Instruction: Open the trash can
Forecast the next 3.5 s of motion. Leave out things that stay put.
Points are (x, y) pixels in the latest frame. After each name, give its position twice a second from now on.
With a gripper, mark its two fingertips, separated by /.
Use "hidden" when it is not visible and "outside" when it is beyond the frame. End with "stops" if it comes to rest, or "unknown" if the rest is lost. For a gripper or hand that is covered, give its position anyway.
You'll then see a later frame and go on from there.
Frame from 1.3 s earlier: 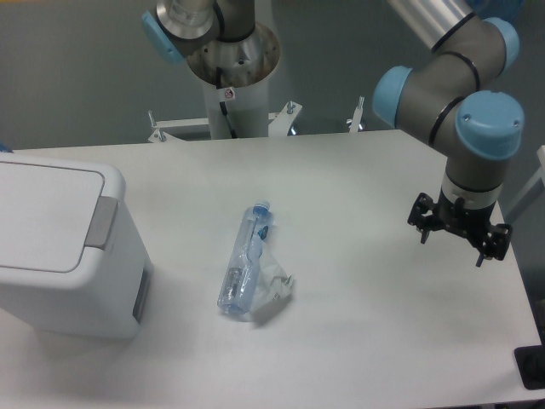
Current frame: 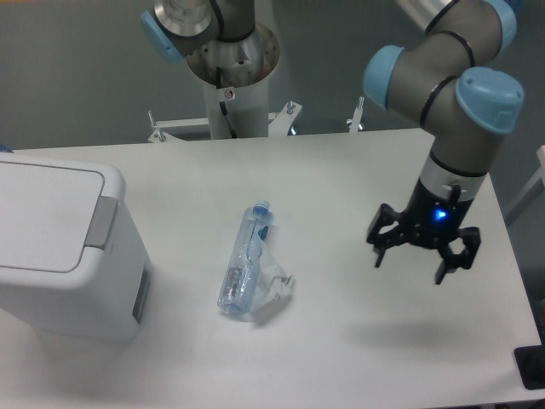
gripper: (441, 276)/(385, 262) (360, 286)/(301, 270) (230, 270)/(171, 241) (183, 242)/(122, 212) (172, 253)/(112, 224) (164, 255)/(106, 226) (163, 255)/(106, 226) (193, 263)/(128, 235)

